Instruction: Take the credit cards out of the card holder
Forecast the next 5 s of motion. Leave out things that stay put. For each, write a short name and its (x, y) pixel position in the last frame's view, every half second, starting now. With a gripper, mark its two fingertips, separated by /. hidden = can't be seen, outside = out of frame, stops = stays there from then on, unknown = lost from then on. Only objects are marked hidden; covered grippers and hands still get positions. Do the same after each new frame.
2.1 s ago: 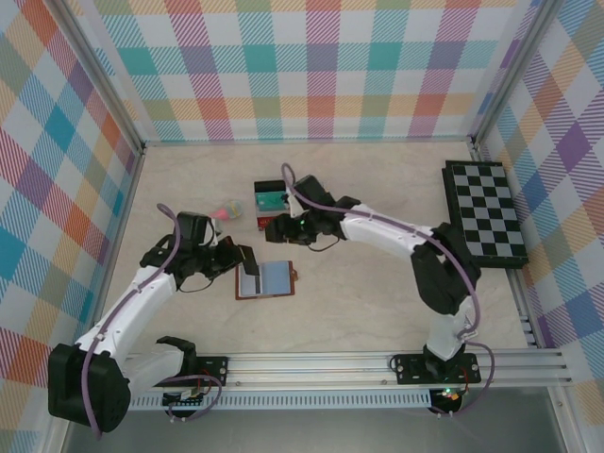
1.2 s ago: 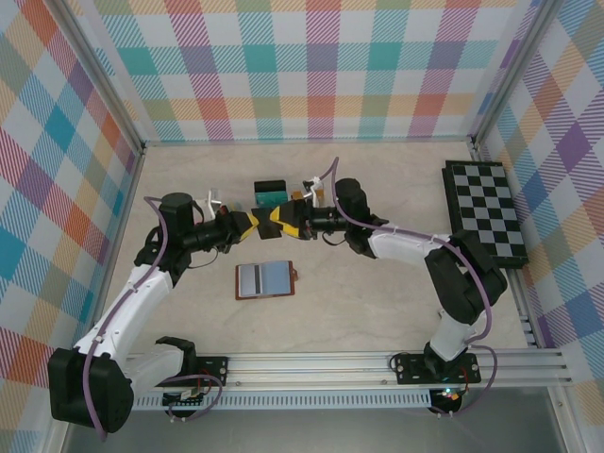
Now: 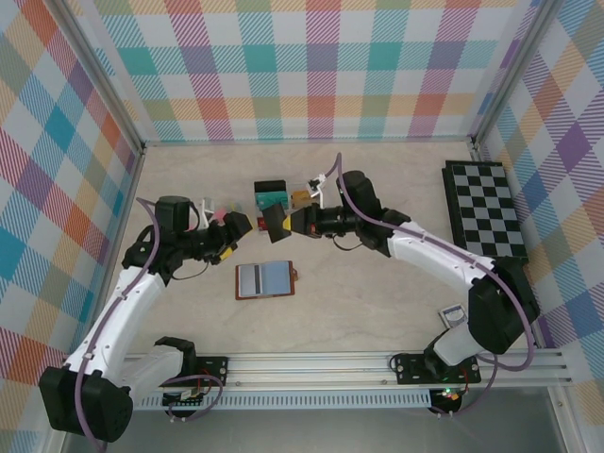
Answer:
black credit card: (277, 223) (270, 192) (261, 183) (265, 181) (267, 183) stops
robot's left gripper: (238, 240)/(254, 227) (198, 243)/(231, 236) (186, 245)/(221, 240) (185, 246)/(220, 241) (184, 246)/(220, 241) (183, 246)/(218, 241) (183, 247)/(218, 241) (183, 247)/(218, 241) (182, 247)/(218, 241) (183, 247)/(218, 242) (204, 255)/(233, 245)
robot's right gripper: (286, 222)/(286, 222) (282, 193)/(282, 193) (272, 180)/(272, 180) (275, 175)/(275, 175) (282, 179)/(282, 179) (283, 182)/(283, 180) (283, 181)/(283, 180) (281, 181)/(281, 180) (278, 182)/(279, 174) (278, 172)/(285, 159) (291, 202)/(305, 196)

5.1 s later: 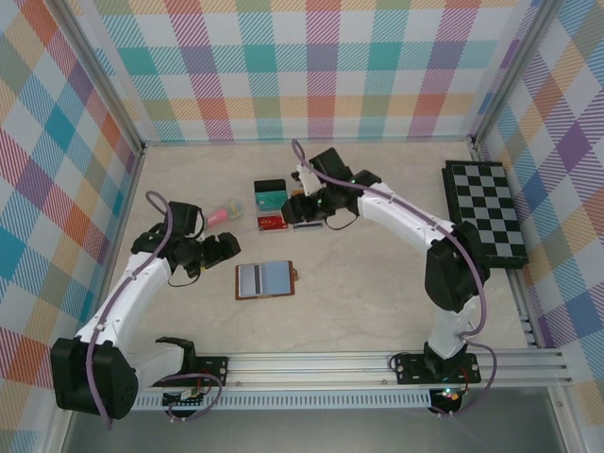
robot's left gripper: (211, 259)/(237, 248) (226, 272)/(243, 260) (242, 275)/(248, 271) (242, 276)/(244, 274) (241, 278)/(243, 277) (242, 278)/(243, 277) (242, 278)/(243, 278) (239, 280)/(244, 277) (239, 282)/(242, 280) (247, 271)/(247, 270) (250, 279)/(250, 279)
robot's right gripper: (287, 216)/(299, 213) (264, 254)/(275, 256) (259, 266)/(266, 267) (261, 270)/(265, 271) (258, 271)/(262, 272) (260, 272)/(260, 272) (258, 272)/(260, 272) (260, 272)/(260, 272) (270, 269)/(270, 269) stops

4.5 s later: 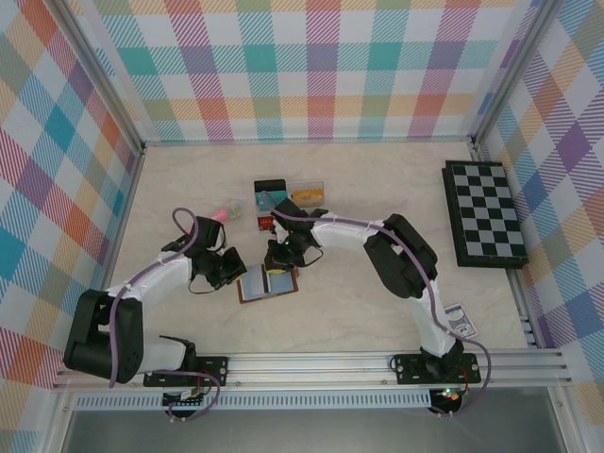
white card with black stripe: (258, 280) (258, 280) (258, 280) (262, 263) (270, 236) (273, 217) (271, 210) (274, 203) (291, 189) (311, 187) (310, 207)
robot's left gripper: (247, 271)/(247, 270) (249, 279)/(249, 279) (250, 279)/(250, 279) (249, 278)/(249, 278) (245, 258)/(254, 252) (259, 226)/(270, 216) (273, 209)/(273, 209) (270, 206)/(271, 206) (224, 222)/(249, 209) (195, 235)/(228, 225) (194, 237)/(228, 227)
robot's right gripper: (269, 269)/(271, 270) (267, 271)/(270, 271) (265, 272)/(266, 272) (277, 260)/(277, 260) (280, 232)/(280, 232) (286, 204)/(286, 204) (282, 200)/(283, 200) (275, 206)/(275, 206) (299, 188)/(299, 188) (317, 190)/(317, 190) (316, 205)/(316, 205)

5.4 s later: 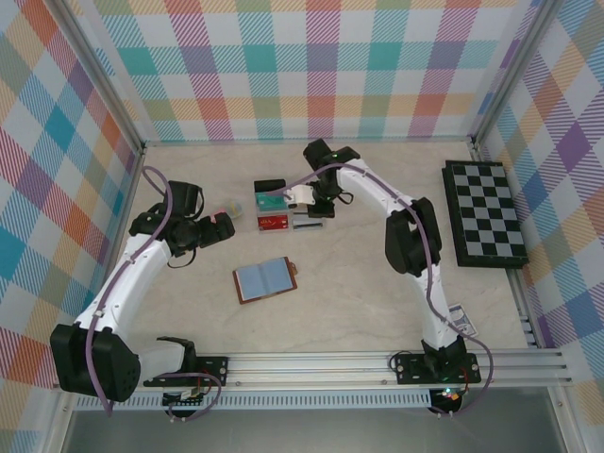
brown leather card holder: (265, 280) (265, 280) (265, 280) (265, 280) (265, 280) (265, 280) (267, 280) (274, 278) (282, 277) (285, 277) (288, 277)
robot's left gripper: (195, 238)/(229, 228) (196, 240)/(229, 231) (196, 240)/(229, 231) (200, 242)/(232, 232) (219, 259)/(244, 244) (235, 278)/(246, 269) (241, 279)/(250, 272) (254, 270)/(254, 270) (271, 266)/(271, 266) (285, 263)/(285, 263) (270, 262)/(283, 256)
robot's right gripper: (314, 213)/(314, 213) (316, 214)/(316, 213) (314, 214)/(314, 211) (308, 206)/(309, 197) (302, 210)/(308, 205) (283, 244)/(292, 244) (284, 253)/(293, 254) (283, 259)/(289, 260) (285, 263)/(289, 264) (287, 265)/(289, 265) (292, 255)/(301, 256)

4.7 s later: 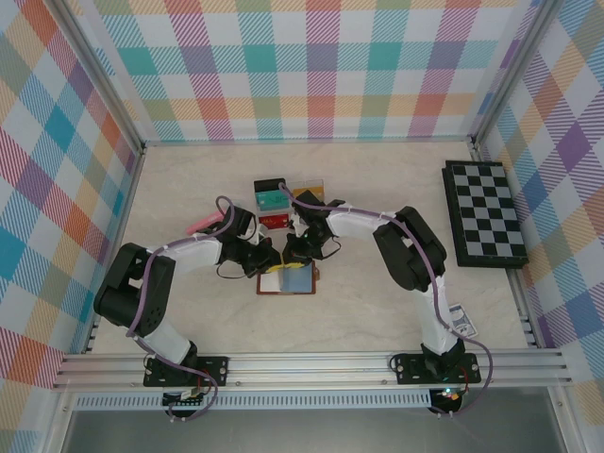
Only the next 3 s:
robot's left gripper: (285, 264)/(285, 264) (257, 248)/(277, 241) (205, 212)/(239, 206) (178, 223)/(214, 217) (182, 227)/(217, 226) (194, 222)/(226, 224) (198, 218)/(229, 220)
robot's right gripper: (287, 265)/(289, 265) (304, 228)/(318, 230) (356, 189)/(393, 190) (408, 218)/(445, 222) (404, 229)/(438, 230) (399, 217)/(432, 216) (401, 218)/(432, 217)

